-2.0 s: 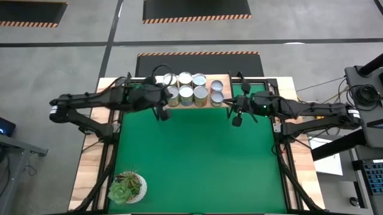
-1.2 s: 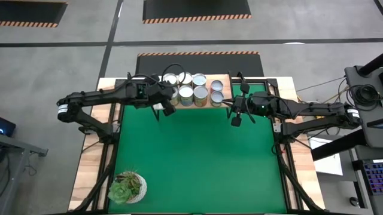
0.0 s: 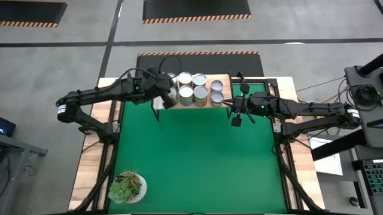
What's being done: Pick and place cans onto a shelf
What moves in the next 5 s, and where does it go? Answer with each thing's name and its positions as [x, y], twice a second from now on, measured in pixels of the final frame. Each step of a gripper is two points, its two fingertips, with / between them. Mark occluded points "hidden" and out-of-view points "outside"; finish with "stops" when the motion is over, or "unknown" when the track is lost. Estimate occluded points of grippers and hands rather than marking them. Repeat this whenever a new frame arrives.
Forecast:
robot's left gripper: [170, 84]/[170, 84] [169, 73]/[169, 73] [171, 77]/[171, 77] [170, 77]/[170, 77] [185, 87]/[185, 87] [187, 92]/[187, 92] [186, 94]/[186, 94] [185, 93]/[185, 93] [184, 90]/[184, 90] [186, 92]/[186, 92] [179, 92]/[179, 92]

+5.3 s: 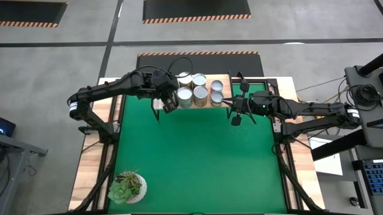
robot's left gripper: [171, 92]/[171, 92] [171, 93]/[171, 93] [172, 94]/[172, 94] [173, 95]/[173, 95] [181, 87]/[181, 87] [183, 75]/[183, 75] [182, 78]/[182, 78] [182, 81]/[182, 81] [181, 81]/[181, 81] [181, 82]/[181, 82] [183, 108]/[183, 108]

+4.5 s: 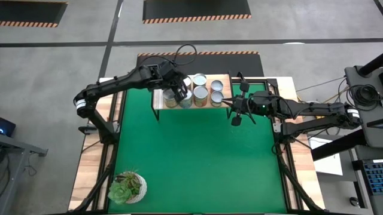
robot's left gripper: [181, 82]/[181, 82] [183, 108]/[183, 108] [169, 112]/[169, 112] [163, 110]/[163, 110] [164, 111]/[164, 111] [165, 112]/[165, 112] [165, 112]/[165, 112] [165, 112]/[165, 112] [165, 112]/[165, 112] [165, 112]/[165, 112] [180, 126]/[180, 126]
robot's right gripper: [221, 100]/[221, 99] [221, 100]/[221, 99] [217, 96]/[217, 96] [215, 79]/[216, 79] [208, 78]/[208, 78] [208, 78]/[208, 78] [206, 78]/[206, 78] [212, 83]/[212, 83] [208, 97]/[208, 97] [210, 95]/[210, 95] [213, 103]/[213, 103]

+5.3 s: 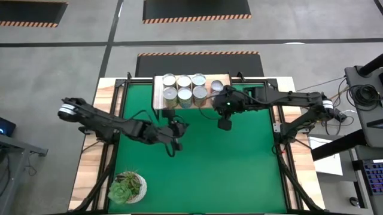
robot's left gripper: [188, 123]/[188, 123] [188, 110]/[188, 110] [187, 106]/[187, 106] [187, 104]/[187, 104] [180, 141]/[180, 141] [151, 159]/[151, 159] [152, 135]/[152, 135] [151, 122]/[151, 122] [148, 122]/[148, 122] [150, 129]/[150, 129] [149, 127]/[149, 127]
robot's right gripper: [215, 109]/[215, 109] [219, 112]/[219, 112] [219, 112]/[219, 112] [219, 112]/[219, 112] [215, 121]/[215, 121] [221, 130]/[221, 130] [229, 127]/[229, 127] [239, 125]/[239, 125] [246, 123]/[246, 123] [245, 125]/[245, 125] [244, 117]/[244, 117]

